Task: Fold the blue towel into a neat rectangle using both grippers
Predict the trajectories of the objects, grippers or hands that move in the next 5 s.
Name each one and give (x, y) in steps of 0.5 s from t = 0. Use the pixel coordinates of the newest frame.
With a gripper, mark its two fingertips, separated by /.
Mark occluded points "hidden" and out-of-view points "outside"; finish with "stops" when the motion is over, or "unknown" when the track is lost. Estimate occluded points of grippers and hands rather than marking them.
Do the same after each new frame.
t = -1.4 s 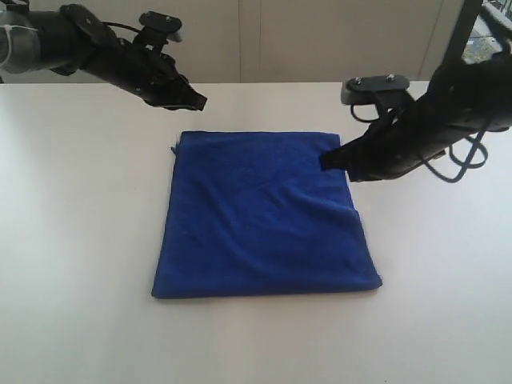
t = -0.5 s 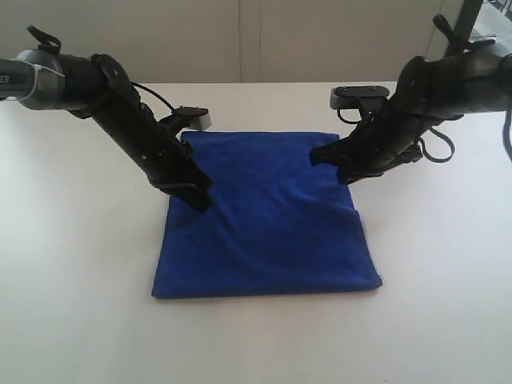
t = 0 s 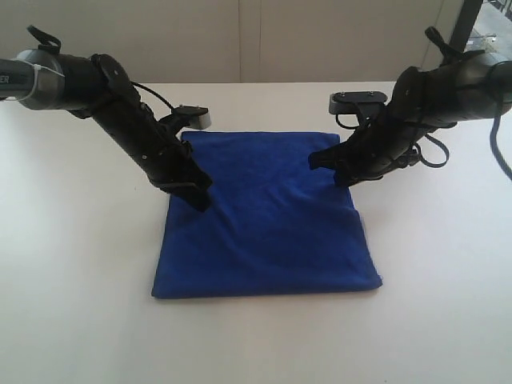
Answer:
robot's left gripper: (206, 208)/(208, 209) (206, 207)/(208, 208) (206, 207)/(207, 208) (207, 178)/(208, 179) (212, 232)/(214, 233) stops
robot's right gripper: (335, 182)/(343, 182) (339, 183)/(339, 183) (348, 181)/(349, 181) (346, 174)/(352, 172) (343, 173)/(353, 171) (343, 176)/(349, 175) (348, 169)/(348, 169) (344, 168)/(351, 167) (339, 178)/(351, 177) (345, 177)/(345, 177) (348, 173)/(349, 173)

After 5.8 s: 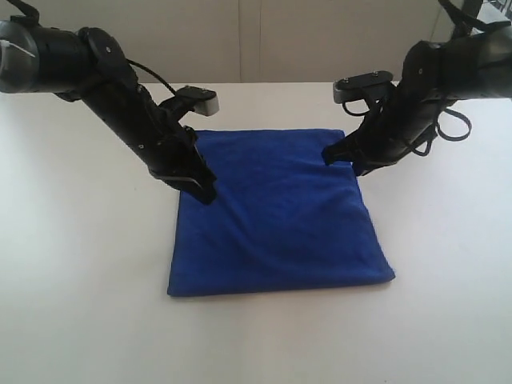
robot's left gripper: (211, 201)/(213, 202) (230, 250)/(232, 251) (208, 297)/(210, 299) (202, 259)/(204, 261) (188, 284)/(190, 286) (168, 289)/(170, 291) (168, 263)/(170, 265) (186, 262)/(188, 264) (188, 271)/(190, 273) (188, 272)/(190, 274) (187, 282)/(189, 284)
robot's right gripper: (356, 170)/(356, 170) (370, 184)/(370, 184) (372, 194)/(372, 194) (372, 194)/(372, 194) (372, 193)/(372, 193) (372, 193)/(372, 193) (365, 156)/(365, 156) (337, 147)/(337, 146) (334, 155)/(334, 155) (334, 152)/(334, 152) (333, 146)/(334, 146)

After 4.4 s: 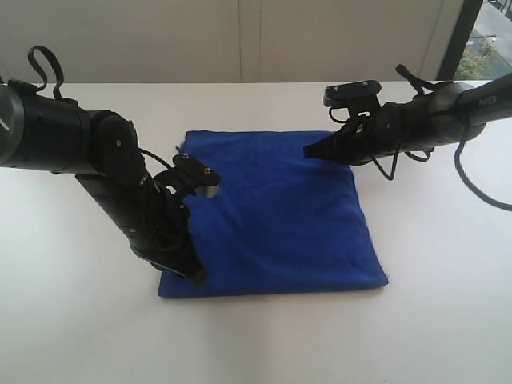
robot's left gripper: (188, 271)/(190, 273) (187, 282)/(189, 284) (187, 283)/(189, 285) (187, 283)/(189, 285) (187, 283)/(189, 285) (180, 275)/(182, 277) (138, 242)/(140, 244) (134, 233)/(136, 235) (157, 240)/(158, 243) (161, 252)/(161, 270) (165, 259)/(164, 291)
robot's right gripper: (334, 152)/(334, 152) (333, 150)/(334, 150) (333, 148)/(333, 148) (332, 145)/(332, 145) (334, 136)/(334, 136) (347, 124)/(347, 124) (379, 161)/(379, 161) (373, 182)/(373, 182) (367, 232)/(368, 216) (376, 273)/(372, 250) (377, 281)/(372, 250)

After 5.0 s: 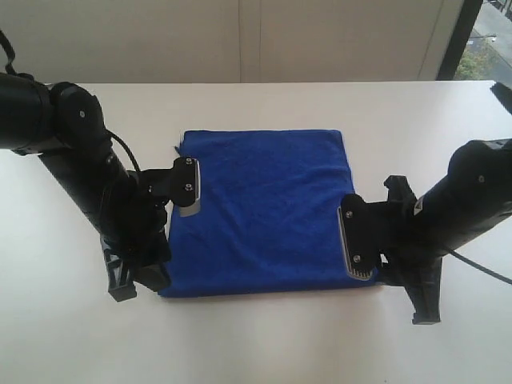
blue towel: (266, 215) (266, 215) (266, 215) (265, 217) (263, 218) (262, 219) (260, 220) (255, 226) (250, 244) (247, 240) (245, 225)
robot's left gripper: (165, 259)/(164, 291) (170, 278)/(167, 311) (174, 278)/(171, 311) (174, 289)/(174, 294) (174, 291)/(173, 298) (172, 288)/(168, 323) (171, 297)/(170, 307) (166, 310)/(165, 314) (152, 316)/(151, 321) (139, 300)/(138, 304) (148, 253)/(148, 258)
robot's right gripper: (377, 281)/(372, 250) (377, 291)/(370, 259) (375, 297)/(369, 267) (373, 289)/(371, 276) (372, 285)/(369, 274) (371, 289)/(367, 267) (370, 288)/(367, 268) (371, 279)/(371, 278) (365, 319)/(365, 318) (352, 266)/(352, 265) (340, 210)/(340, 208)

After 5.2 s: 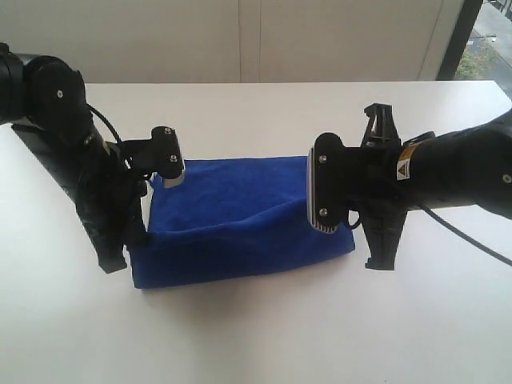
blue towel: (244, 221) (246, 210) (246, 201) (246, 192) (247, 187) (246, 182) (245, 177) (244, 172) (243, 169) (242, 171) (242, 175)
robot's left gripper: (140, 239)/(140, 244) (158, 189)/(159, 193) (152, 166)/(153, 170) (152, 149)/(154, 153) (157, 139)/(159, 143) (161, 128)/(163, 132) (157, 137)/(159, 141) (160, 124)/(162, 128) (160, 125)/(162, 128) (153, 117)/(164, 134) (148, 135)/(159, 150)
robot's right gripper: (335, 194)/(335, 192) (337, 165)/(337, 164) (342, 131)/(342, 130) (331, 131)/(331, 129) (327, 124)/(327, 123) (321, 107)/(321, 106) (313, 116)/(313, 115) (321, 100)/(321, 99) (319, 113)/(319, 111) (315, 121)/(320, 100) (319, 123)/(326, 112)

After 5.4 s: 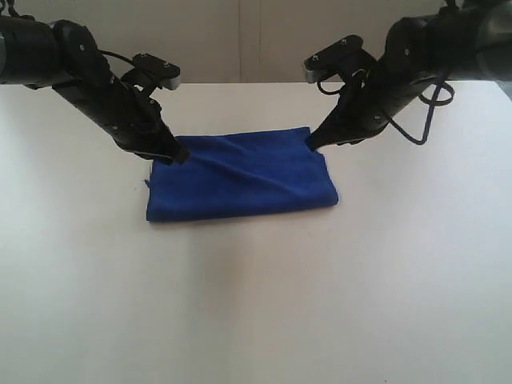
blue towel: (242, 175) (243, 176) (243, 177) (244, 177) (245, 177) (240, 179) (239, 179) (239, 183) stops
robot's left gripper: (170, 159)/(172, 160) (174, 189)/(176, 190) (170, 199)/(172, 200) (162, 215)/(164, 216) (160, 215)/(161, 216) (154, 195)/(155, 196) (156, 200)/(158, 202) (156, 218)/(158, 220) (158, 188)/(160, 189) (196, 185)/(198, 186) (197, 200)/(199, 201)
robot's right gripper: (337, 139)/(337, 139) (308, 150)/(308, 150) (308, 166)/(308, 165) (315, 170)/(315, 170) (321, 169)/(321, 169) (330, 161)/(330, 160) (322, 188)/(323, 188) (325, 206)/(325, 206) (326, 191)/(326, 191) (285, 151)/(285, 151) (283, 165)/(284, 165)

